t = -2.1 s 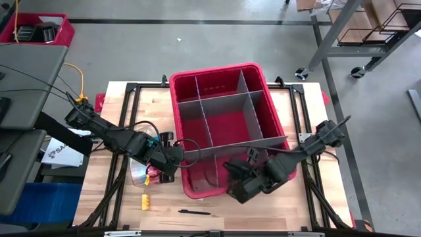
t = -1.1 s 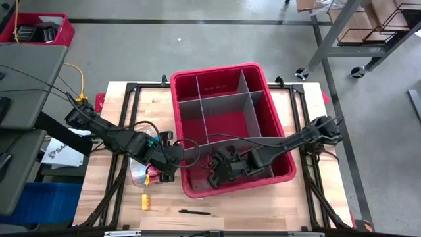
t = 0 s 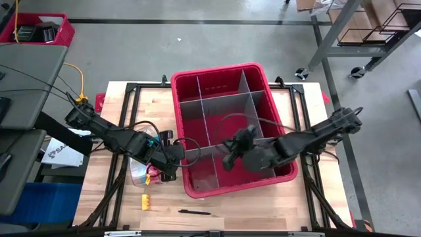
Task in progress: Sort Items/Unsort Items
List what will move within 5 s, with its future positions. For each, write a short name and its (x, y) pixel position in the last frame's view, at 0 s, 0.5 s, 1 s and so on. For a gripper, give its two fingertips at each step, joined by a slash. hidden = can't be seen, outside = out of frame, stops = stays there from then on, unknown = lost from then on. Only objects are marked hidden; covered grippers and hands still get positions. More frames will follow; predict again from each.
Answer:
robot's right gripper: (221, 138)/(221, 138) (221, 144)/(221, 144) (221, 122)/(221, 122) (214, 143)/(214, 143) (213, 146)/(213, 146) (214, 133)/(214, 133) (203, 144)/(203, 144) (202, 154)/(202, 154) (240, 149)/(240, 149) (239, 144)/(239, 144) (236, 148)/(236, 148)

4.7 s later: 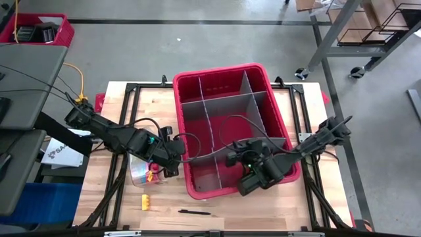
red plastic bin: (234, 130) (234, 131) (237, 133) (239, 134) (240, 139) (235, 136) (235, 136) (233, 135) (230, 134) stops
gray divider panel: (235, 151) (237, 152) (244, 154) (251, 157) (244, 162) (236, 159) (236, 159) (233, 158) stops
robot's left gripper: (181, 150)/(181, 150) (182, 150)/(182, 150) (187, 143)/(187, 143) (180, 139)/(180, 139) (162, 141)/(162, 141) (160, 132)/(160, 132) (188, 151)/(188, 151) (190, 159)/(190, 159) (210, 143)/(210, 143) (226, 147)/(226, 147) (226, 153)/(226, 153)
robot's right gripper: (234, 148)/(234, 148) (242, 143)/(242, 143) (259, 166)/(259, 166) (274, 185)/(274, 185) (248, 198)/(248, 198) (257, 172)/(257, 172) (274, 175)/(274, 175) (267, 164)/(267, 164) (261, 165)/(261, 165) stops

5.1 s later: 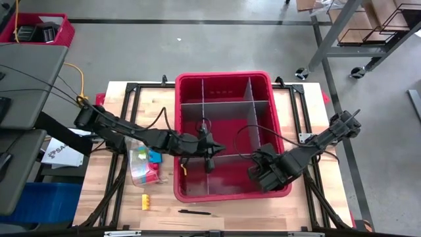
gray divider panel: (230, 159) (229, 159) (229, 158) (228, 165) (228, 164) (227, 164) (227, 165) (225, 165) stops
robot's left gripper: (226, 151)/(226, 151) (211, 134)/(211, 134) (194, 126)/(194, 126) (191, 130)/(191, 130) (197, 164)/(197, 164) (200, 167)/(200, 167) (197, 161)/(197, 161) (196, 152)/(196, 152) (178, 121)/(178, 121) (177, 146)/(177, 151) (156, 153)/(157, 161)
robot's right gripper: (262, 165)/(262, 165) (259, 154)/(259, 154) (257, 151)/(257, 151) (260, 157)/(260, 157) (253, 140)/(253, 140) (241, 150)/(241, 150) (237, 153)/(237, 153) (237, 151)/(237, 151) (246, 129)/(246, 129) (241, 145)/(242, 143) (250, 170)/(254, 162)

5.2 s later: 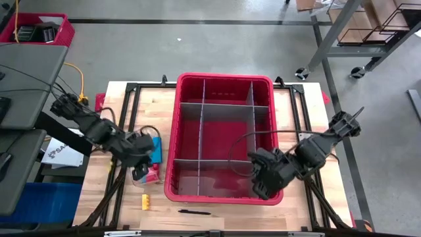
red plastic bin: (224, 140) (224, 140) (237, 134) (238, 132) (238, 129) (239, 127) (237, 126) (236, 125) (236, 125) (236, 125) (239, 126)
gray divider panel: (223, 165) (224, 165) (239, 159) (239, 157) (240, 154) (240, 152) (238, 151) (236, 151) (236, 151) (236, 151) (240, 152)
robot's left gripper: (151, 159)/(152, 165) (164, 168)/(164, 168) (185, 152)/(185, 152) (183, 133)/(183, 133) (156, 149)/(157, 152) (143, 159)/(147, 165) (135, 167)/(135, 167) (133, 166)/(133, 166) (161, 155)/(161, 158) (174, 141)/(172, 150) (169, 142)/(167, 151)
robot's right gripper: (253, 181)/(257, 173) (261, 222)/(261, 222) (261, 200)/(261, 200) (250, 190)/(250, 190) (250, 189)/(250, 189) (249, 188)/(249, 188) (240, 189)/(240, 189) (244, 192)/(244, 192) (247, 195)/(247, 195) (251, 202)/(251, 201) (251, 199)/(251, 199)

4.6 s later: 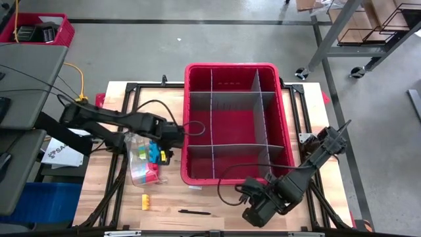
red plastic bin: (236, 125) (240, 127) (244, 128) (249, 130) stops
gray divider panel: (236, 151) (241, 152) (247, 153) (253, 154) stops
white pen: hidden hidden hidden hidden hidden hidden hidden hidden (217, 109) (210, 115) (213, 131)
robot's left gripper: (175, 144)/(173, 153) (169, 143)/(167, 152) (184, 158)/(182, 166) (195, 167)/(195, 176) (193, 176)/(193, 178) (173, 171)/(173, 171) (144, 158)/(144, 158) (188, 126)/(188, 126) (214, 117)/(214, 117) (209, 131)/(209, 131) (209, 132)/(211, 129)
robot's right gripper: (252, 202)/(252, 202) (250, 198)/(251, 198) (251, 198)/(251, 198) (254, 194)/(254, 194) (254, 195)/(254, 195) (254, 194)/(254, 194) (254, 193)/(254, 193) (255, 192)/(255, 192) (254, 189)/(254, 189) stops

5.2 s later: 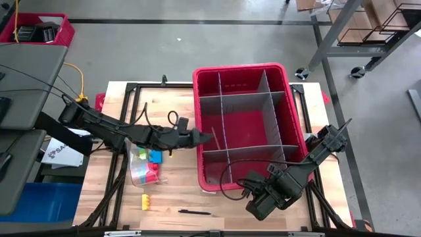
white pen: (216, 139) (207, 141) stops
black pen: (195, 212) (195, 212) (195, 212) (195, 212) (193, 211) (187, 196) (190, 143) (210, 88) hidden hidden hidden
robot's left gripper: (210, 137)/(213, 135) (174, 178)/(173, 184) (174, 210)/(167, 220) (189, 213)/(185, 226) (187, 205)/(186, 215) (178, 211)/(178, 211) (188, 147)/(188, 147) (210, 80)/(210, 81) (210, 80)/(213, 81) (209, 88)/(212, 92) (171, 147)/(171, 157)
robot's right gripper: (255, 188)/(255, 188) (256, 185)/(256, 185) (252, 180)/(252, 180) (252, 182)/(252, 182) (252, 181)/(252, 181) (255, 186)/(255, 186) (254, 184)/(254, 184) (250, 176)/(250, 176) (247, 171)/(247, 171) (246, 166)/(246, 166) (243, 162)/(243, 162)

